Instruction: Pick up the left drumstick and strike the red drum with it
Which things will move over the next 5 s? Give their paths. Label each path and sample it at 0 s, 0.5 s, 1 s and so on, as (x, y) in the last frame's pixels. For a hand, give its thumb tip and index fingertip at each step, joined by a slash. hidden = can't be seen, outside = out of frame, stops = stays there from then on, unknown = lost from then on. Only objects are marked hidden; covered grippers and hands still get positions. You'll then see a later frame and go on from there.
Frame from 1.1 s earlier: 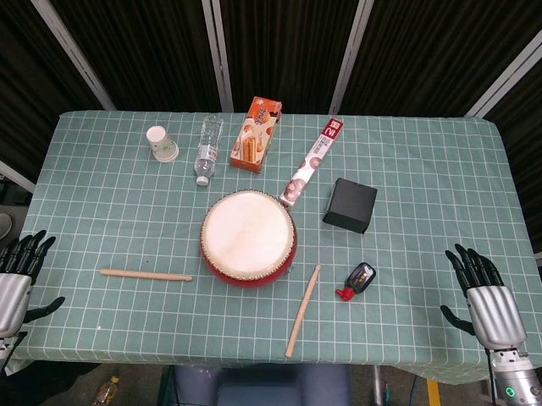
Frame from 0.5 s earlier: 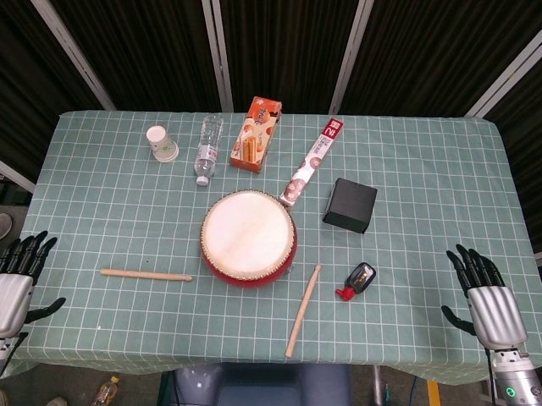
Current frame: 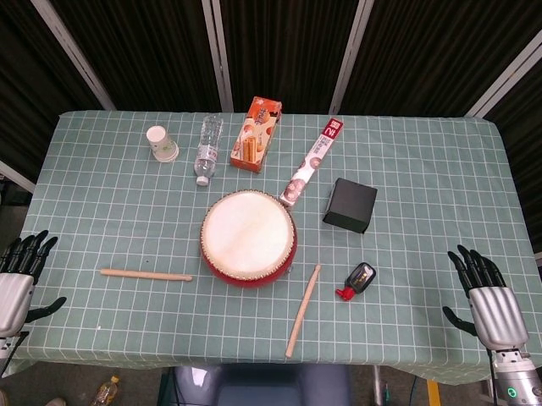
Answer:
wooden drumstick: (147, 275) (147, 275) (147, 275) (147, 275) (147, 275) (147, 275) (147, 275) (147, 275) (148, 273) (151, 260) (156, 233)
left hand: (66, 299)/(58, 238) (64, 300)/(56, 239) (67, 302)/(59, 241) (81, 308)/(81, 251) (104, 300)/(109, 264) (120, 286)/(124, 264) (128, 279)/(131, 264) (131, 277)/(132, 266) (133, 274)/(133, 266) (135, 261)/(135, 252) (140, 235)/(140, 225)

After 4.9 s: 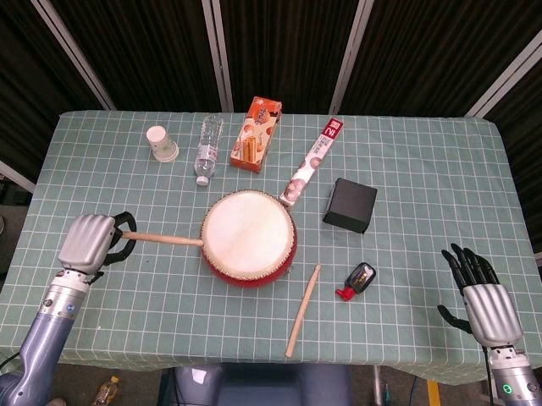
wooden drumstick: (149, 238) (184, 212) (199, 217) (197, 223) (224, 189) (209, 208) (188, 226) (173, 229) (147, 267) (147, 277) (147, 277)
left hand: (134, 240)/(134, 230) (165, 215)/(165, 205) (180, 218)/(180, 209) (184, 223)/(184, 215) (202, 188)/(203, 178) (191, 206)/(192, 197) (170, 225)/(172, 216) (153, 229)/(154, 219) (130, 267)/(131, 259) (123, 275)/(129, 255) (102, 283)/(99, 223)

